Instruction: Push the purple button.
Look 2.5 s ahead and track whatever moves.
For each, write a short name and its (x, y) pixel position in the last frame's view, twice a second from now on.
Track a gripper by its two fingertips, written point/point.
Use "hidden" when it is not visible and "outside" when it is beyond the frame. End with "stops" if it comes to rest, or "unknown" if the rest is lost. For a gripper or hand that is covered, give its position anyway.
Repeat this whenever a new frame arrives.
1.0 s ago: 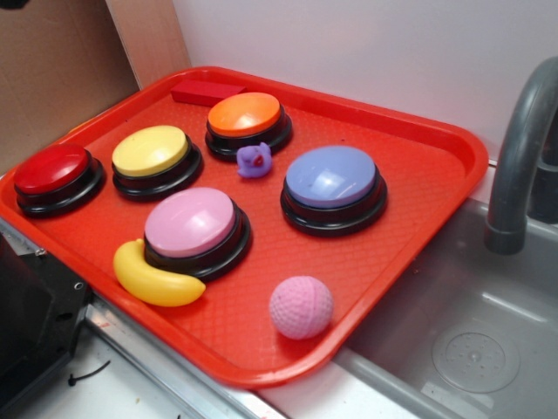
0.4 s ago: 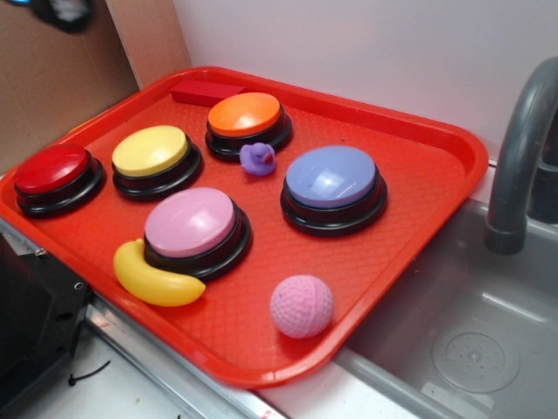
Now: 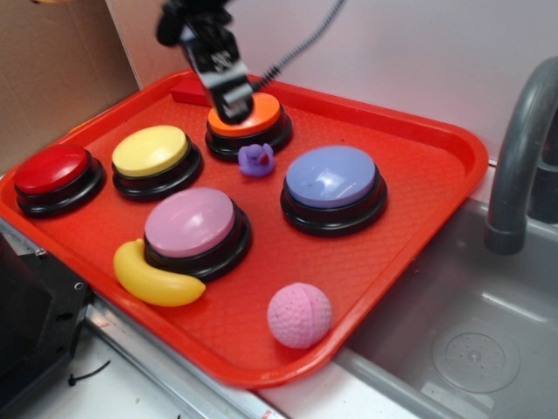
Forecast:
robot's right gripper: (215, 73)/(237, 108) (287, 131)/(297, 176) (326, 149)/(325, 198) (339, 149)/(336, 198) (307, 116)/(304, 163) (294, 81)/(293, 128)

